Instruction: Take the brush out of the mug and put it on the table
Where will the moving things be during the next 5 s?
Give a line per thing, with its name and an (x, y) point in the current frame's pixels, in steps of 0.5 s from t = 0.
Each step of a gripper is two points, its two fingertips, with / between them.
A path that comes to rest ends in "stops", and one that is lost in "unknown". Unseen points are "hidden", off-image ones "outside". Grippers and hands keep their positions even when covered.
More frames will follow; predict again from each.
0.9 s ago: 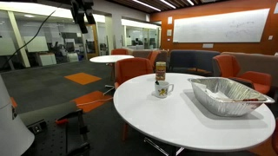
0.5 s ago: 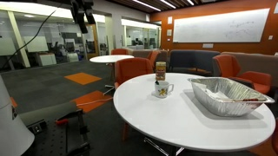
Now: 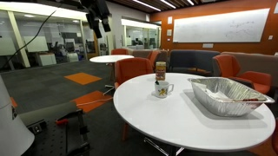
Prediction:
green marker-like brush: (161, 88) (161, 88) (161, 88) (161, 88) (161, 88) (161, 88) (161, 88) (162, 88) (163, 86) (165, 76) (168, 80)
gripper: (109, 32)/(101, 38) (137, 49)/(128, 51) (159, 65)/(149, 64) (162, 75)/(153, 73) (165, 79)/(157, 76) (162, 84)/(157, 82) (162, 86)/(157, 84) (161, 89)/(158, 87) (162, 84)/(160, 84) (163, 73)/(162, 73) (169, 79)/(168, 79)

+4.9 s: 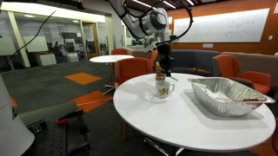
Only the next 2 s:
green marker-like brush: (169, 76) (160, 102) (159, 102) (158, 114) (157, 120)
gripper: (169, 76)/(168, 76) (159, 104)/(158, 103) (158, 103)/(157, 103) (158, 99)/(155, 97) (145, 84)/(140, 80)

